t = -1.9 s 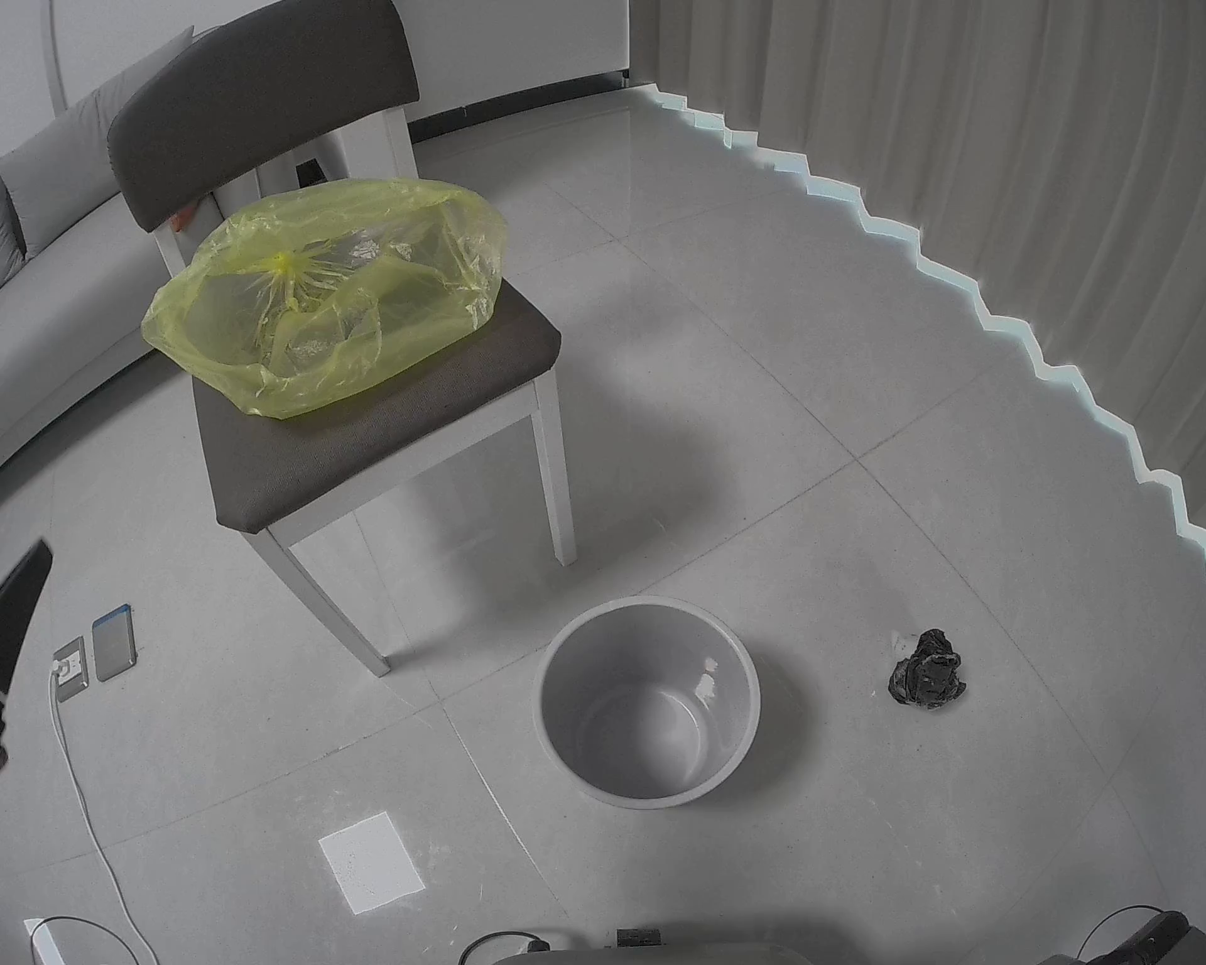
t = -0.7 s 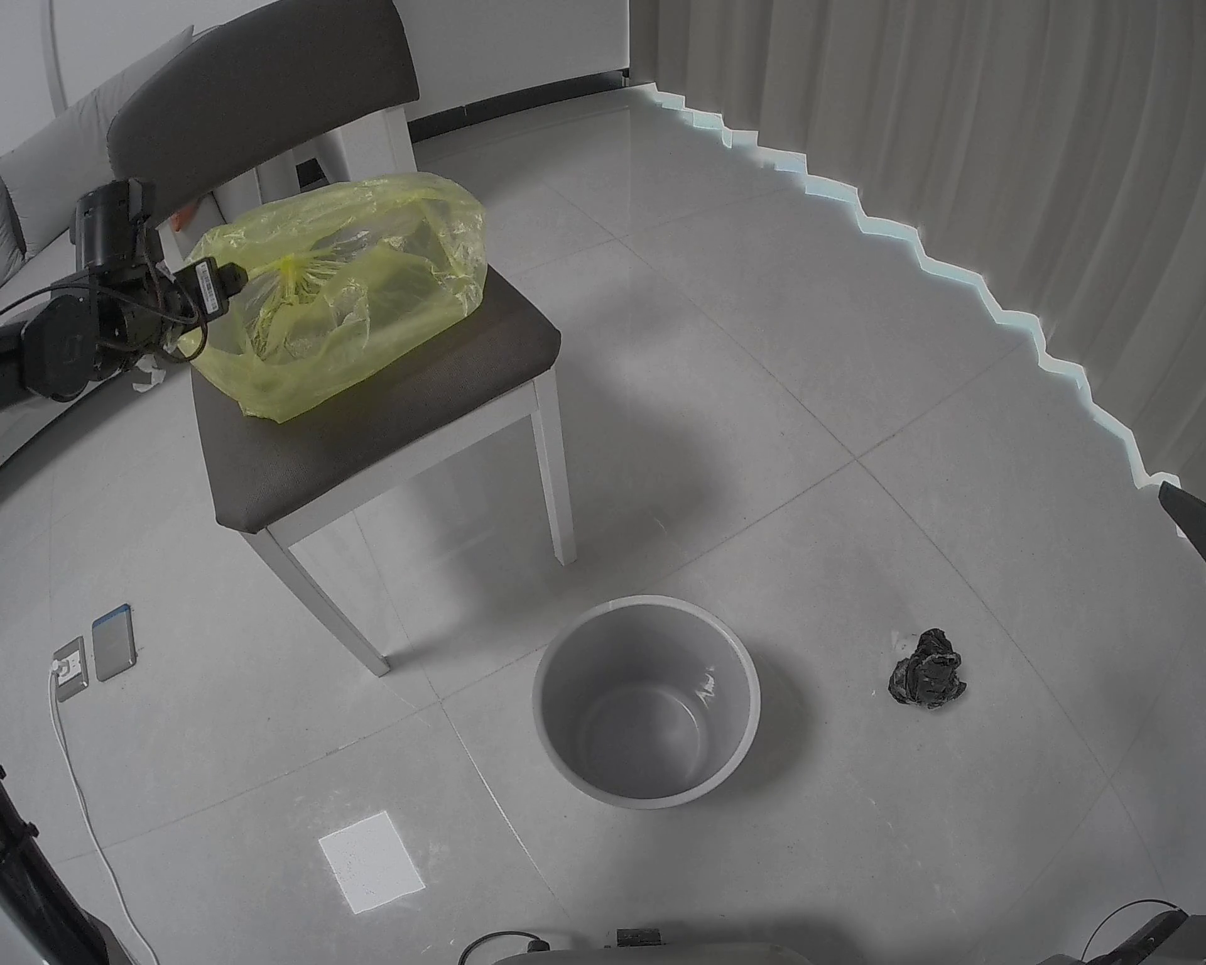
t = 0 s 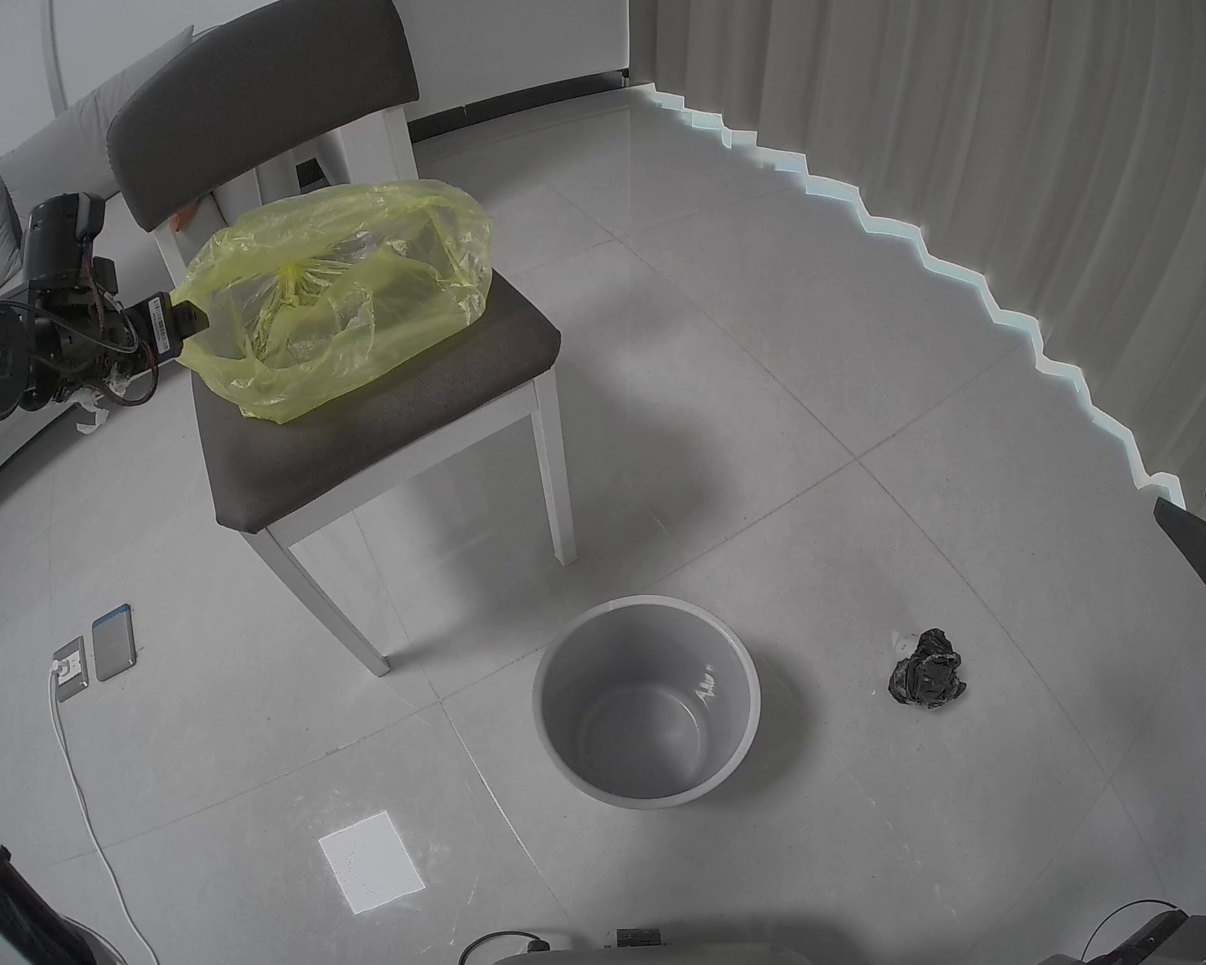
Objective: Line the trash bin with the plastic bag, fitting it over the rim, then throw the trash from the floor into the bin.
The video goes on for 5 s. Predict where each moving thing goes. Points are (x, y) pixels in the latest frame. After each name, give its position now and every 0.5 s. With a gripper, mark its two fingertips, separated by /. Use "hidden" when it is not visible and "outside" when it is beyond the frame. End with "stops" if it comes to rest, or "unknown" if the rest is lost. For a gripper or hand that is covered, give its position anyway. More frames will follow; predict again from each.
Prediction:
yellow plastic bag: (337, 298) (337, 298) (350, 284) (367, 277) (431, 300) (556, 351) (682, 403) (760, 446) (765, 477) (765, 499) (764, 496)
robot's left gripper: (123, 371)/(203, 332) (145, 374)/(220, 337) (202, 347)/(206, 345) (288, 240)/(293, 240) (425, 115)/(429, 119) (601, 186)/(607, 192) (762, 262)/(770, 271) (799, 348)/(807, 360) (836, 320)/(845, 331) (855, 340)/(863, 352) (858, 327)/(867, 339)
robot's right gripper: (1163, 500)/outside (1159, 504)/outside (1154, 502)/(1200, 484) (1156, 485)/(1200, 465) (1152, 476)/(1192, 452) (1125, 408)/(1166, 398) (1017, 293)/(1070, 320) (897, 285)/(963, 322) (919, 451)/(979, 458) (909, 524)/(965, 516) (938, 529)/(941, 528)

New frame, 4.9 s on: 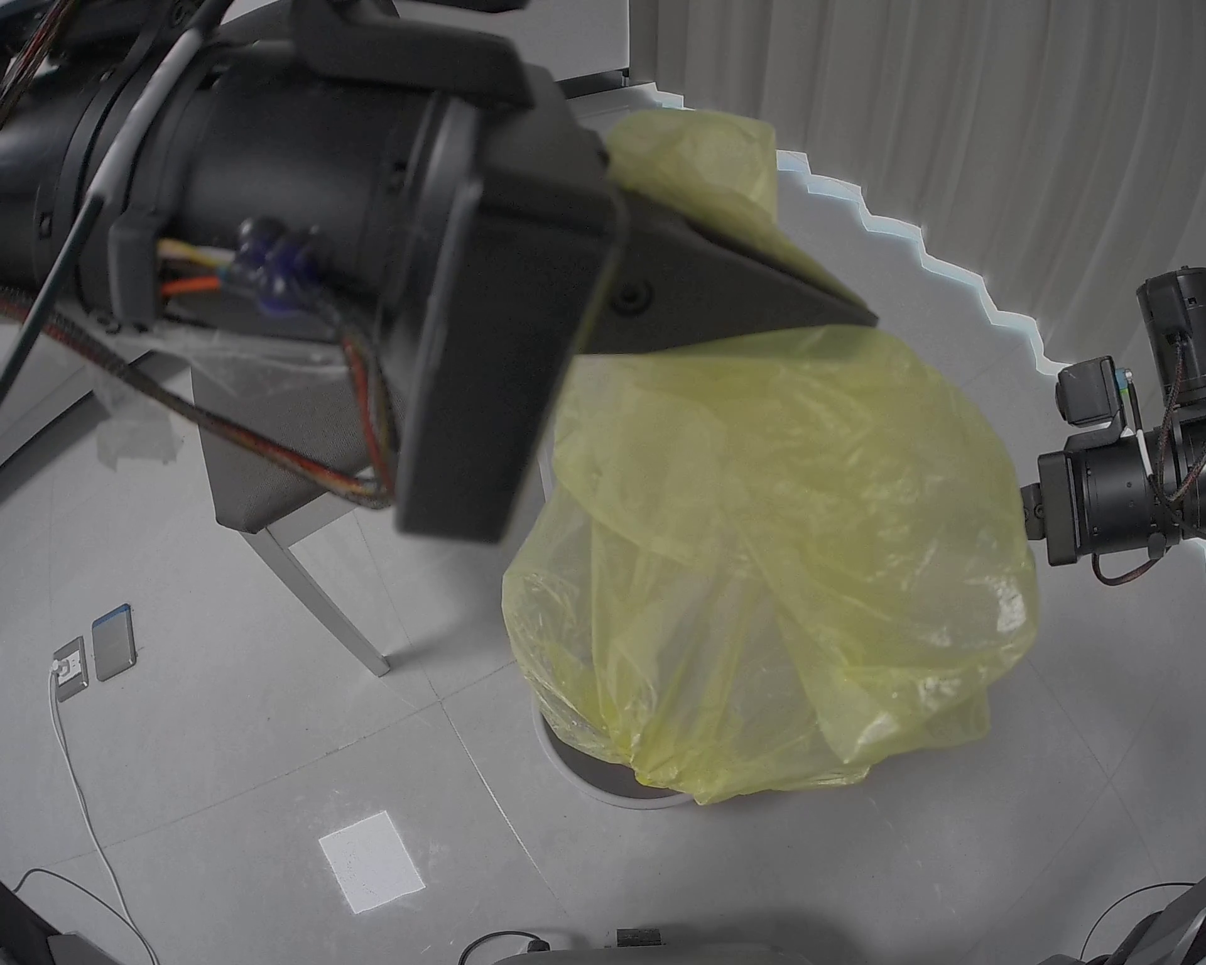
yellow plastic bag: (767, 499) (754, 481) (704, 555) (654, 630) (646, 655) (652, 678) (657, 700) (650, 700) (644, 701) stops
robot's left gripper: (854, 327)/(863, 339) (731, 250)/(740, 256) (567, 613)/(574, 616) (509, 630)/(515, 632) (532, 655)/(537, 656) (549, 700)/(554, 701) (540, 752)/(544, 753) (548, 729)/(553, 729) (545, 721)/(556, 722) (486, 734)/(572, 748) (466, 683)/(553, 695)
robot's right gripper: (934, 524)/(947, 522) (946, 554)/(949, 553) (940, 562)/(943, 561) (836, 596)/(839, 595) (779, 628)/(782, 627) (762, 667)/(766, 666) (769, 698)/(773, 697) (759, 688)/(763, 687) (752, 683)/(823, 661) (727, 614)/(797, 597) (742, 603)/(758, 599)

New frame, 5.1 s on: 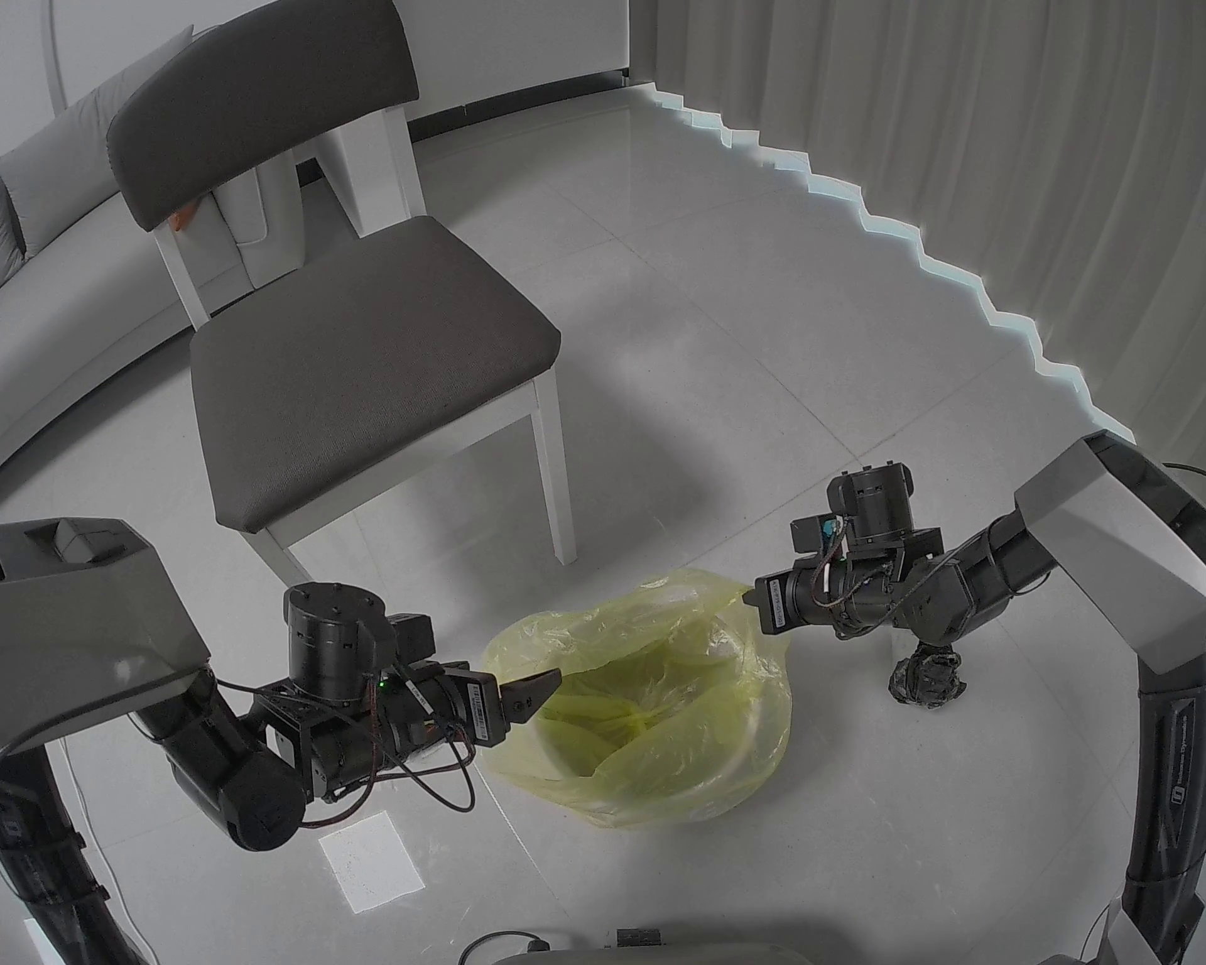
robot's left gripper: (470, 670)/(557, 681) (476, 643)/(565, 654) (505, 606)/(592, 619) (518, 617)/(599, 651) (521, 624)/(569, 647) (541, 593)/(544, 594) (566, 619)/(569, 620) (563, 609)/(572, 610) (529, 605)/(602, 614) (496, 603)/(571, 611) (464, 657)/(539, 667)
robot's right gripper: (745, 594)/(749, 594) (739, 562)/(742, 561) (745, 618)/(772, 610) (744, 574)/(813, 553) (778, 552)/(849, 532) (790, 564)/(861, 543) (785, 595)/(854, 574) (745, 623)/(815, 601) (733, 650)/(803, 626) (769, 664)/(773, 663) (780, 696)/(783, 695)

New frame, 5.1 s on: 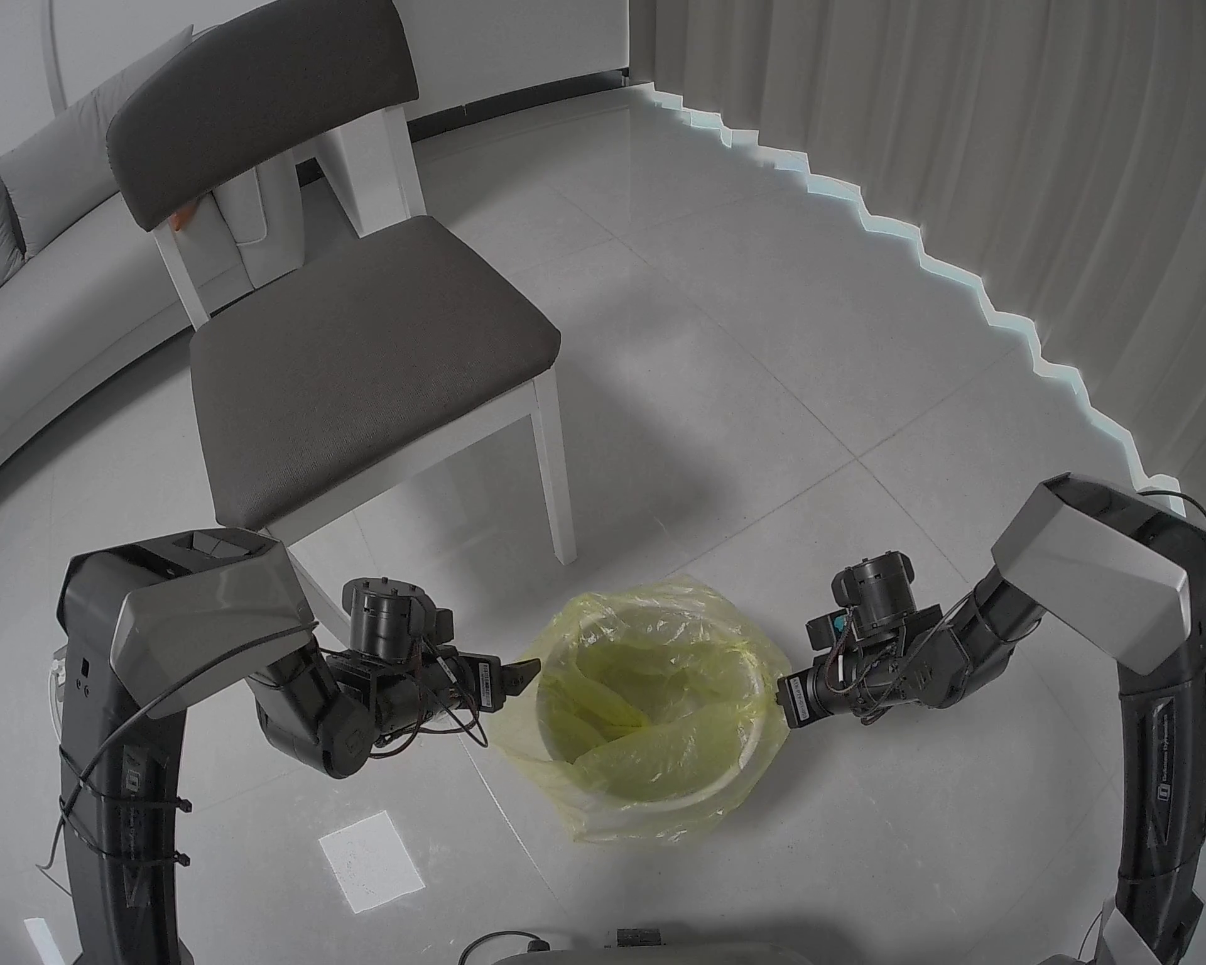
robot's left gripper: (463, 659)/(537, 669) (460, 656)/(534, 666) (469, 639)/(543, 648) (473, 641)/(546, 648) (456, 628)/(531, 635) (455, 617)/(531, 623) (458, 623)/(534, 630) (467, 630)/(543, 639) stops
robot's right gripper: (777, 697)/(781, 696) (768, 707)/(776, 704) (769, 692)/(835, 670) (748, 674)/(818, 647) (666, 712)/(737, 674) (654, 739)/(716, 702) (689, 761)/(692, 759) (675, 794)/(678, 791) (653, 757)/(720, 713) (662, 768)/(720, 726) (682, 770)/(685, 767)

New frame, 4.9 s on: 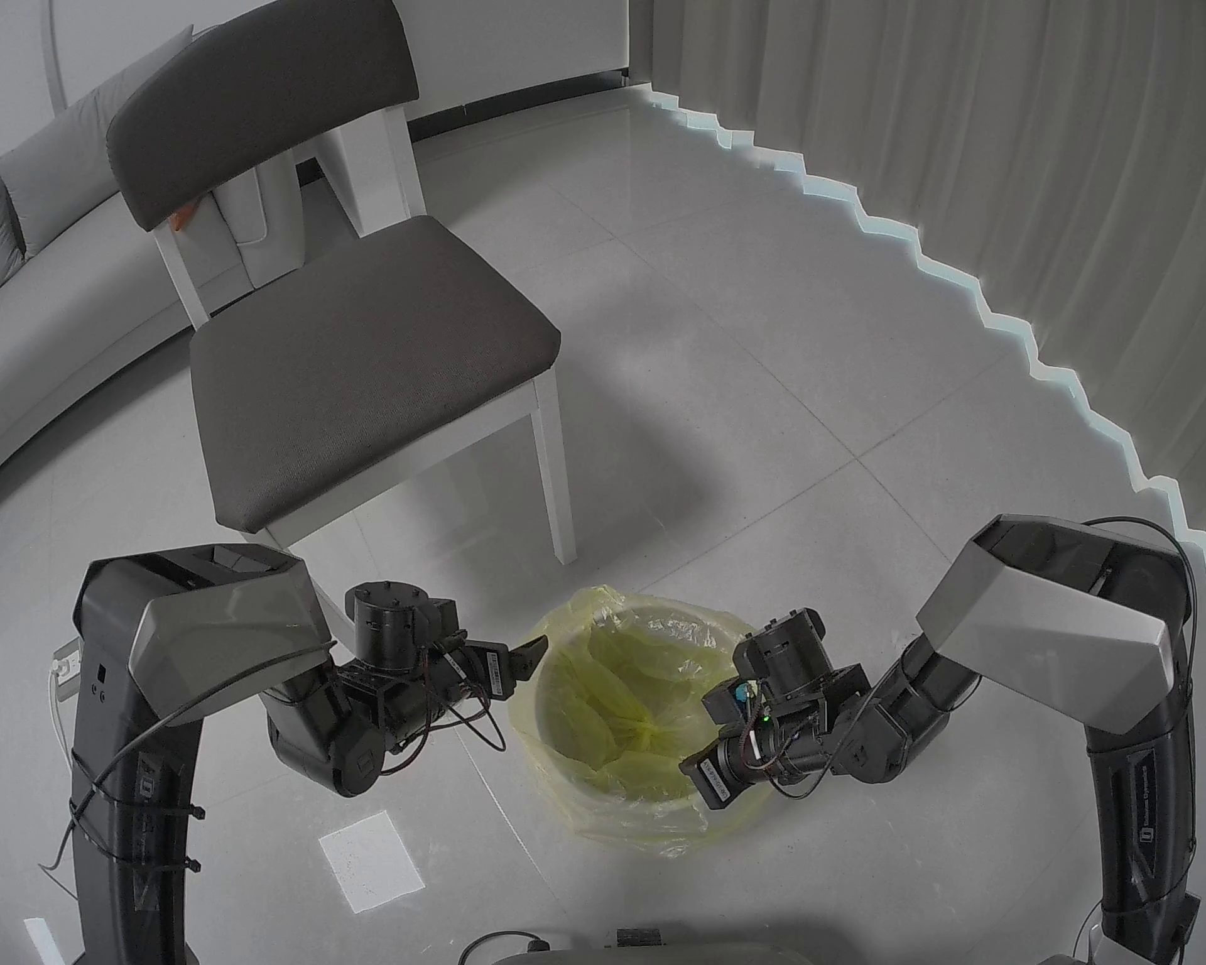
yellow plastic bag: (648, 716) (651, 716) (656, 711) (663, 702) (663, 703) (665, 703) (671, 701) (678, 700) (675, 702) stops
gray round trash bin: (650, 709) (651, 711) (653, 706) (658, 693) (661, 692) (662, 692) (667, 692) (673, 692) (665, 693) stops
robot's left gripper: (468, 636)/(545, 645) (469, 640)/(544, 649) (470, 645)/(546, 656) (463, 654)/(539, 665) (451, 660)/(525, 669) (455, 669)/(529, 682) (470, 676)/(544, 690) (465, 671)/(539, 685) (469, 671)/(543, 686) (470, 672)/(545, 687) (466, 662)/(541, 676)
robot's right gripper: (684, 765)/(687, 762) (675, 808)/(678, 805) (672, 816)/(675, 813) (643, 846)/(704, 789) (672, 832)/(738, 772) (733, 692)/(803, 654) (771, 652)/(836, 627) (768, 657)/(832, 636) (786, 628)/(851, 608) (787, 645)/(849, 624) (807, 652)/(868, 632)

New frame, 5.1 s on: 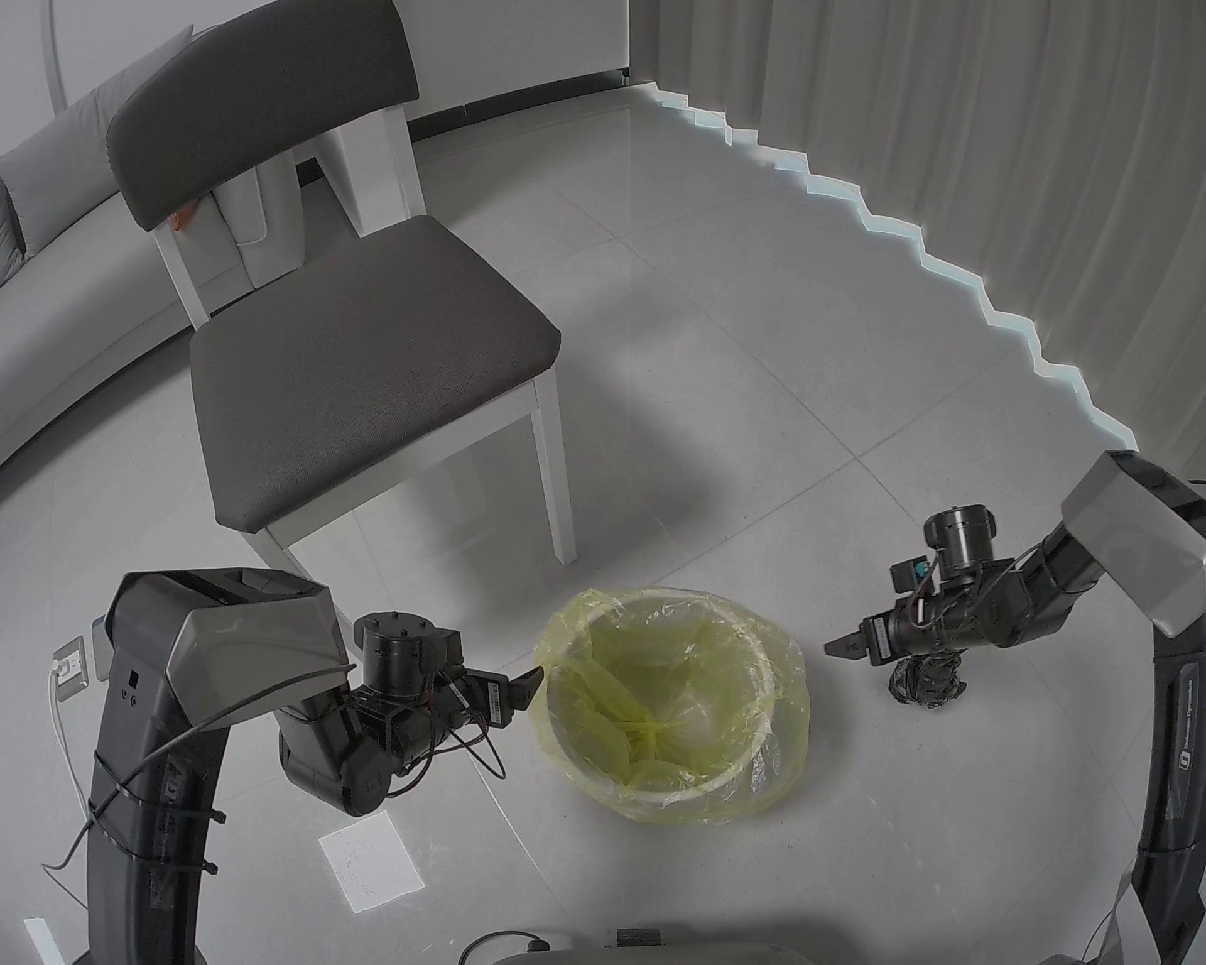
crumpled black plastic trash: (927, 671) (927, 671) (927, 671) (927, 671) (883, 636) (839, 600) (781, 619) (713, 673) (669, 712) (660, 729) (654, 739)
robot's left gripper: (465, 662)/(541, 676) (464, 662)/(539, 675) (462, 661)/(537, 674) (458, 665)/(532, 678) (457, 668)/(531, 681) (446, 664)/(521, 678) (408, 660)/(485, 672) (390, 647)/(467, 657) (385, 647)/(462, 655) (384, 653)/(460, 662) (396, 654)/(471, 664)
robot's right gripper: (831, 645)/(892, 625) (903, 640)/(959, 619) (906, 636)/(960, 613) (899, 660)/(949, 638) (932, 650)/(934, 649) (912, 566)/(915, 564) (698, 579)/(702, 576) (644, 672)/(648, 668) (665, 686)/(668, 683) (640, 721)/(643, 718) (620, 731)/(671, 690)

